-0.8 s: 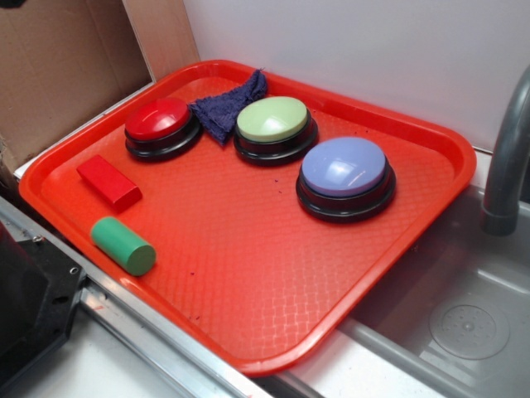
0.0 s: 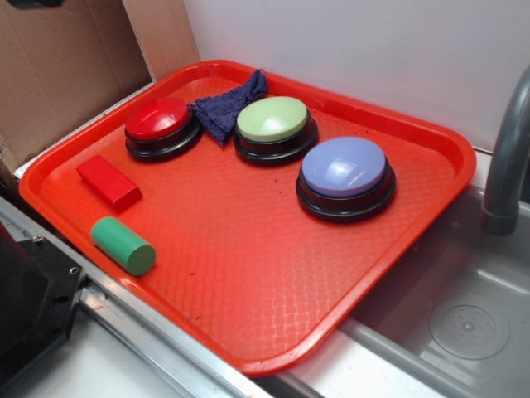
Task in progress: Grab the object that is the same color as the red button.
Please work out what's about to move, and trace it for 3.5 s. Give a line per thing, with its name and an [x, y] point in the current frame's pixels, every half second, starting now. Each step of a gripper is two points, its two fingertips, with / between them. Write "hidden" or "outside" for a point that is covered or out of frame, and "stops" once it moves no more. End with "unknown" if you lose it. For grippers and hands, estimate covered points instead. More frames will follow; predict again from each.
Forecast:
red rectangular block: [109, 182] [109, 182] [109, 182] [109, 182] [109, 182] [105, 164] [97, 132] [89, 101]
robot's right gripper: outside/[54, 2] [21, 69]/[93, 44] [60, 125]/[125, 100] [65, 169]/[125, 146] [80, 187]/[137, 165] [94, 190]/[136, 173] [93, 186]/[132, 169] [84, 115]/[128, 103]

